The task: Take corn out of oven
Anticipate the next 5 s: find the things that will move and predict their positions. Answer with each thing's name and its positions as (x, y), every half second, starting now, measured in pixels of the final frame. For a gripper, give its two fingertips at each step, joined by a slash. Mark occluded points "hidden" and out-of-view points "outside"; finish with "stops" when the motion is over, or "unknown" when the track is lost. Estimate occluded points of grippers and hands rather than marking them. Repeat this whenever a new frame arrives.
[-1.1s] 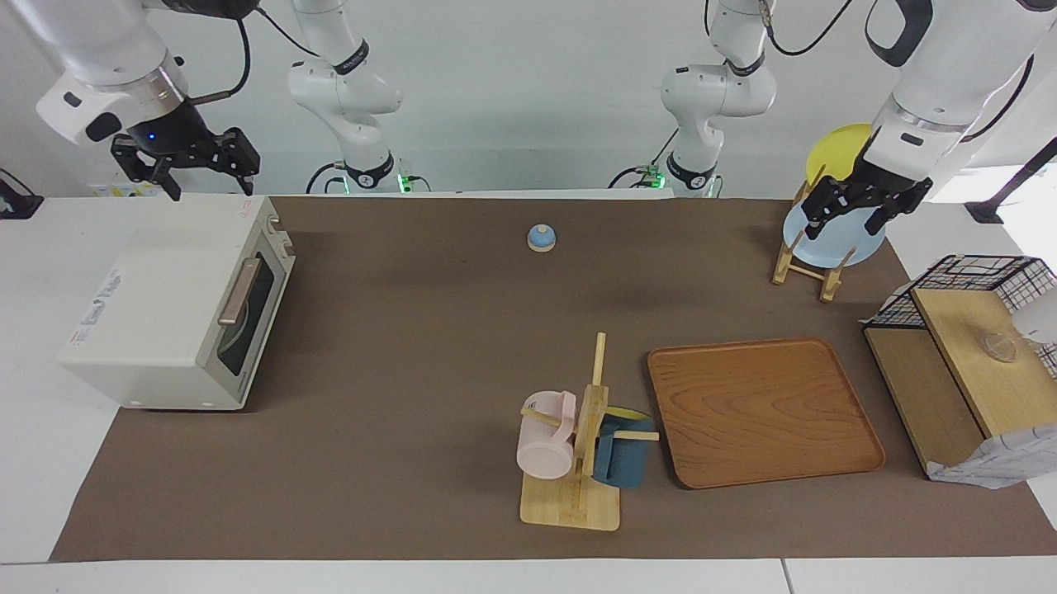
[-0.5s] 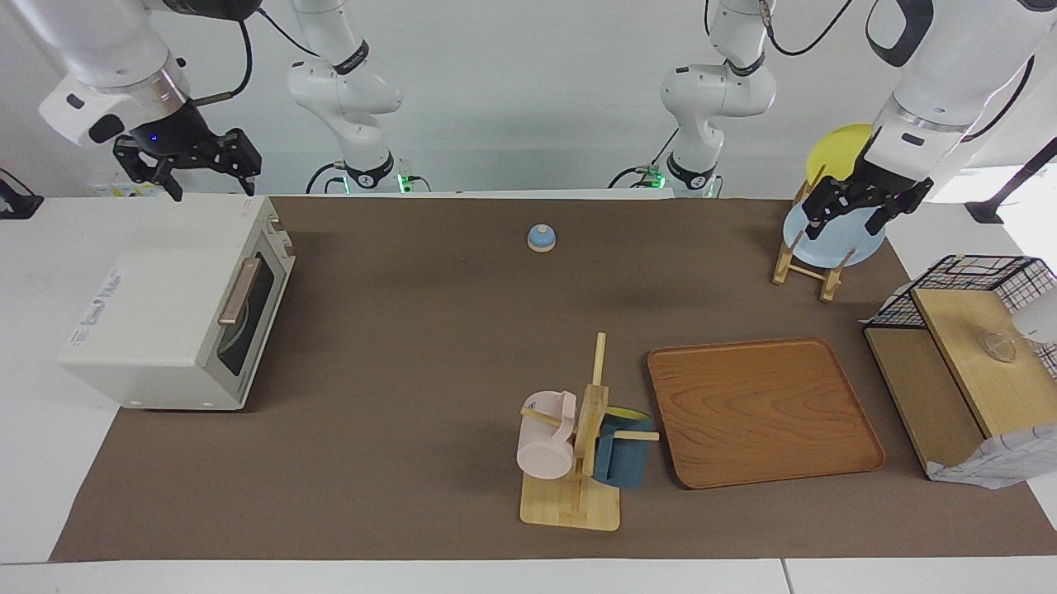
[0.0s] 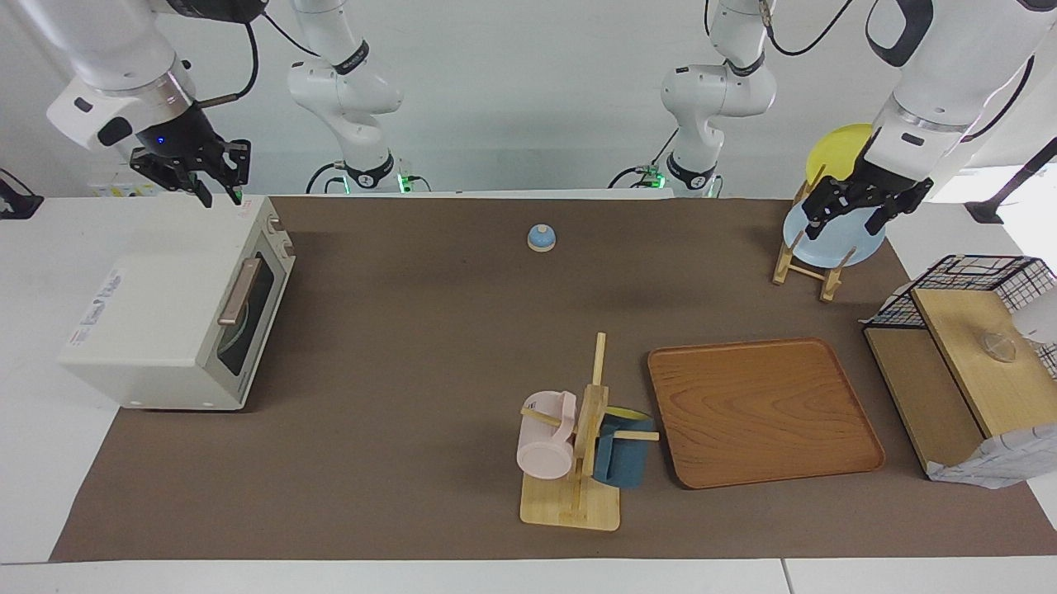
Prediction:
oven door with glass window: (249, 315) (249, 315) (249, 315) (249, 315) (271, 320) (297, 331) (302, 338) stops
pale green plate: hidden hidden hidden hidden (221, 322) (234, 324) (243, 325) stops
yellow corn cob: hidden hidden hidden hidden (220, 325) (233, 325) (240, 325) stops
robot's right gripper: (207, 202)/(239, 199) (236, 256)/(236, 256) (234, 279)/(235, 279) (240, 292)/(241, 292) (291, 314)/(292, 314) (342, 358)/(343, 358) (354, 371)/(355, 371) (341, 349)/(368, 347) (290, 326)/(323, 328) (282, 322)/(313, 324) (288, 330)/(295, 329)

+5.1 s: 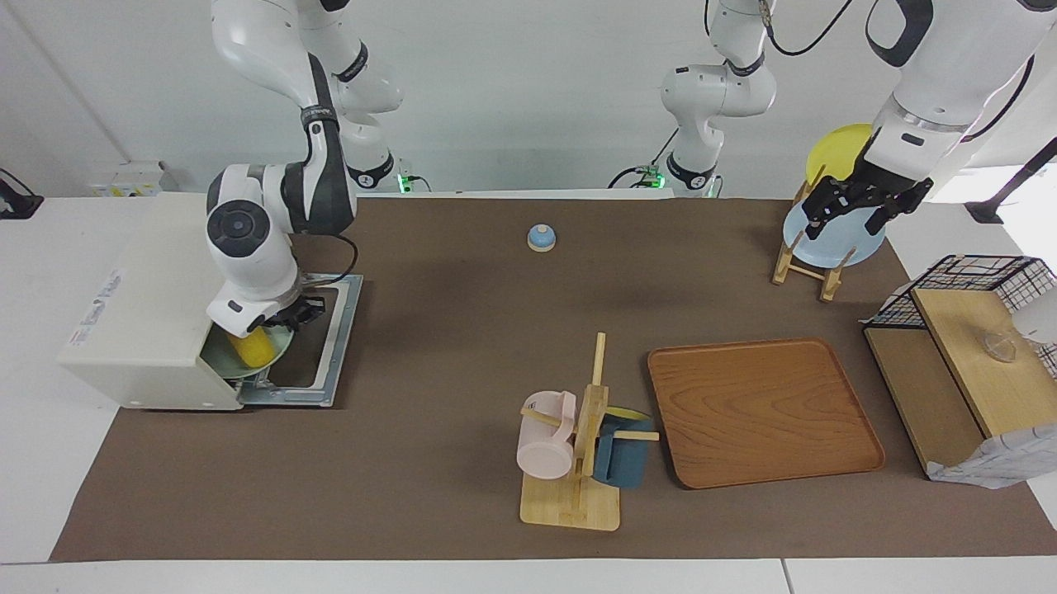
oven door with glass window: (302, 338) (302, 338) (302, 338) (302, 338) (302, 338) (302, 338) (301, 336) (280, 324) (259, 315) (249, 315) (249, 315)
pale green plate: (248, 333) (352, 331) (471, 325) (533, 332) stops
yellow corn cob: (246, 333) (348, 332) (470, 327) (534, 330) (543, 328) (543, 328) (545, 330) (565, 339) (634, 362) (732, 393) (722, 393)
robot's left gripper: (814, 234)/(870, 229) (814, 234)/(870, 229) (812, 233)/(867, 227) (801, 229)/(854, 222) (734, 269)/(780, 259) (594, 302)/(636, 290) (532, 328)/(569, 311) (535, 338)/(556, 327) (650, 374)/(675, 367) (713, 393)/(747, 388) (761, 342)/(812, 333)
robot's right gripper: (292, 327)/(295, 327) (390, 315)/(391, 315) (542, 318)/(543, 318) (576, 326)/(591, 327) (456, 339)/(493, 343) (387, 337)/(389, 337) (354, 339)/(355, 339) (324, 317)/(326, 317) (245, 291)/(249, 290) (217, 281)/(260, 276) (175, 199)/(243, 192)

